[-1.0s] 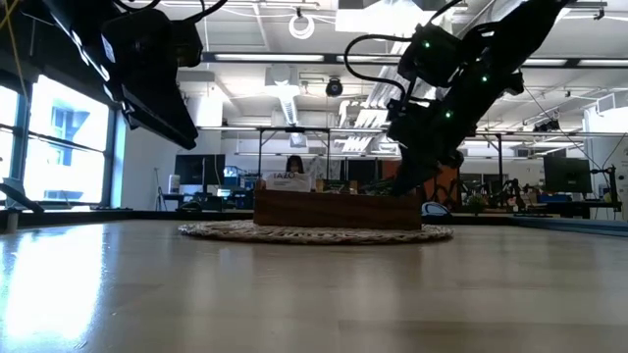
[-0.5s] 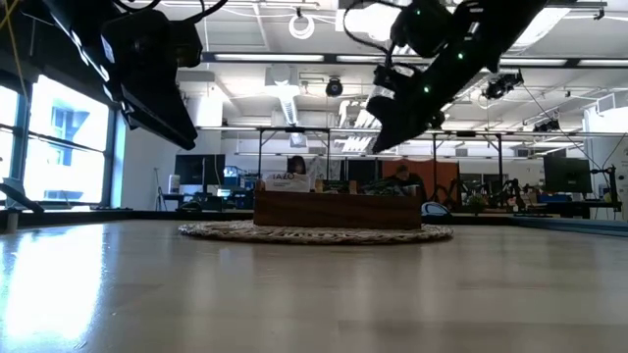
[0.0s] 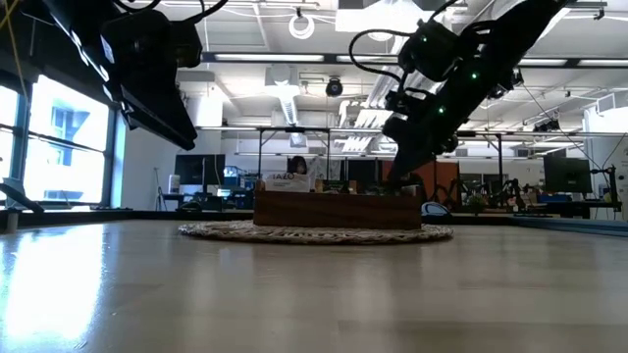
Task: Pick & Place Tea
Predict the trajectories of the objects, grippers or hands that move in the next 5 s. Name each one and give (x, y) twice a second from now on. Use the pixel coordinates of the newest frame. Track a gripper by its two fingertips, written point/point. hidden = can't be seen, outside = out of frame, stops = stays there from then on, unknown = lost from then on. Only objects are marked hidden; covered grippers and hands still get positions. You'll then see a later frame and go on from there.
robot's left gripper: (195, 146)/(196, 137) (191, 150)/(191, 143) (189, 55)/(189, 38) (168, 75)/(164, 60) (164, 94)/(158, 80) (161, 99)/(152, 88) (158, 113)/(149, 104) stops
robot's right gripper: (391, 179)/(391, 179) (390, 97)/(390, 97) (456, 49)/(456, 49) (495, 33)/(495, 33) (499, 76)/(499, 77) (499, 98)/(499, 98) stops

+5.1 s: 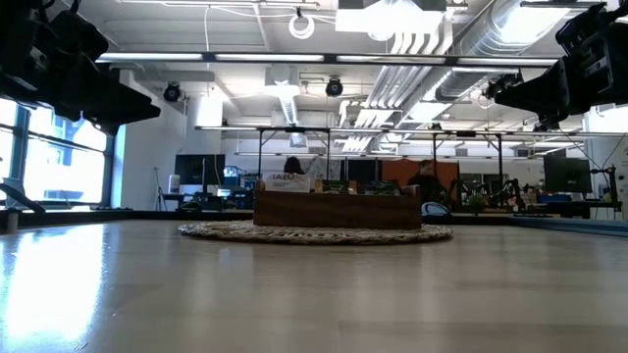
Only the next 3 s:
robot's left gripper: (157, 116)/(148, 107) (156, 94)/(147, 82) (155, 79)/(145, 66) stops

